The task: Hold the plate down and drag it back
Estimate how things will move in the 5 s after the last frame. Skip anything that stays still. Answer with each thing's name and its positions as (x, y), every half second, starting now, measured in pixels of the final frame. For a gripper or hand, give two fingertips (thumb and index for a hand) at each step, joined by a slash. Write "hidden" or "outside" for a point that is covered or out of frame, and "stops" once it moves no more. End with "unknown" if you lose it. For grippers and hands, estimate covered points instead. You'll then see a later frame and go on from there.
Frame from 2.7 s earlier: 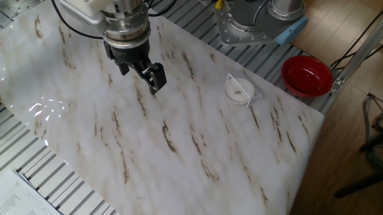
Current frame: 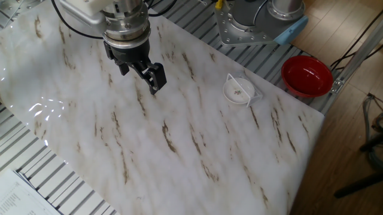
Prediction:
gripper: (154, 90)/(128, 73) (154, 90)/(128, 73) (154, 90)/(128, 73) (142, 85)/(141, 85) (137, 86)/(136, 86) (137, 87)/(137, 87) (138, 88)/(138, 87) (142, 89)/(142, 89) (148, 91)/(147, 91) (149, 94)/(148, 93) (149, 95)/(149, 94)

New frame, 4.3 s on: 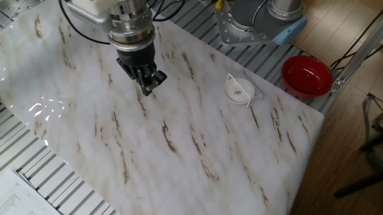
gripper: (149, 93)/(148, 93) (149, 94)/(148, 94) (154, 96)/(153, 96) (158, 95)/(157, 95) (161, 89)/(161, 88) (175, 85)/(174, 84) (197, 93)/(197, 93) (201, 89)/(200, 89) (204, 85)/(204, 84) (215, 97)/(215, 97) (223, 103)/(223, 103)

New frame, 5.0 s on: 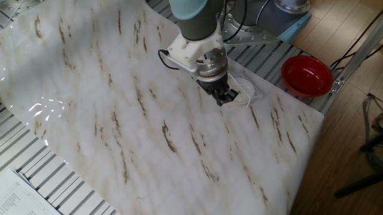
human hand: outside outside outside outside outside outside (291, 191)/(292, 184) (290, 162)/(291, 156) (279, 131)/(280, 123) (268, 121)/(265, 101) (257, 112)/(251, 79)
gripper: (223, 103)/(223, 103) (223, 96)/(223, 96) (232, 90)/(231, 90) (235, 92)/(234, 92) (237, 92)/(237, 91) (237, 92)/(236, 91) (236, 92)/(236, 92) (236, 93)/(235, 93) (233, 95)/(232, 95) (229, 97)/(229, 97) (225, 99)/(225, 99)

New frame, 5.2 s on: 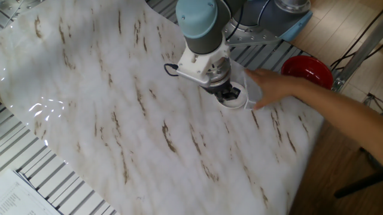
small white plate with floral print: (232, 96) (232, 95) (232, 95) (231, 96) (226, 101) (224, 103) (224, 103) (223, 102) (218, 102) (218, 106) (220, 108)
human hand: (253, 108)/(245, 70) (254, 114)/(256, 77) (258, 132)/(264, 109) (263, 155)/(266, 150) stops
gripper: (224, 99)/(224, 99) (220, 99)/(220, 99) (226, 96)/(226, 96) (228, 98)/(228, 98) (224, 99)/(224, 99) (213, 94)/(213, 94) (215, 94)/(214, 94) (216, 101)/(216, 101) (211, 103)/(211, 103) (203, 101)/(202, 101) (198, 98)/(198, 98)

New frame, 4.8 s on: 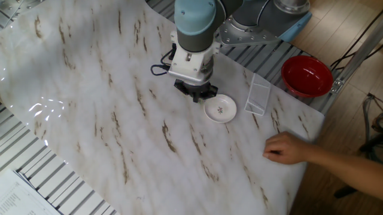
small white plate with floral print: (220, 108) (220, 108) (220, 108) (220, 108) (218, 108) (214, 107) (208, 107) (200, 107) (187, 109) (171, 110) (162, 110)
gripper: (198, 100)/(197, 100) (205, 98)/(205, 98) (226, 104)/(226, 104) (237, 111)/(237, 111) (241, 115)/(241, 115) (236, 114)/(236, 113) (232, 108)/(231, 108) (224, 106)/(224, 105) (208, 106)/(207, 106) (190, 109)/(190, 109) (184, 107)/(183, 107)

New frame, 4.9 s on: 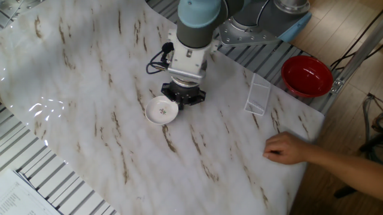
gripper: (182, 108)/(182, 108) (188, 103)/(187, 103) (189, 102)/(188, 102) (188, 105)/(187, 105) (192, 99)/(192, 99) (194, 112)/(193, 111) (195, 107)/(195, 106) (193, 111)/(193, 111) (190, 119)/(189, 119) (186, 128)/(186, 128) (186, 123)/(186, 123)

